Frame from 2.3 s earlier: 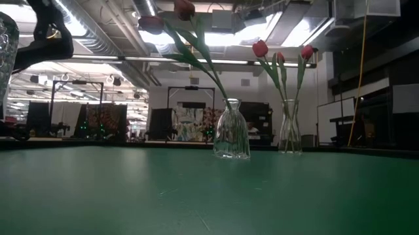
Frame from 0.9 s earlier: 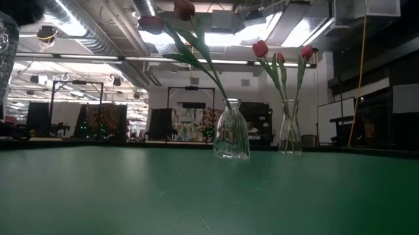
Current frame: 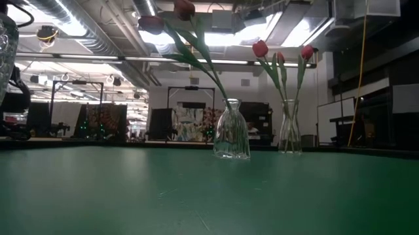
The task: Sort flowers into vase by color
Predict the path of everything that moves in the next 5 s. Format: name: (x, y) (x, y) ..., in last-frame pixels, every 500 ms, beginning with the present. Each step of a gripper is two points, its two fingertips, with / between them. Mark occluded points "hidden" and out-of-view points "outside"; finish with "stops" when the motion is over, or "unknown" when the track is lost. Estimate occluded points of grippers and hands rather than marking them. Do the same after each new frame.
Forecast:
robot's left gripper: outside outside outside outside outside outside (30, 7)/outside stops
robot's right gripper: outside outside outside outside/(384, 31) outside/(382, 32) stops

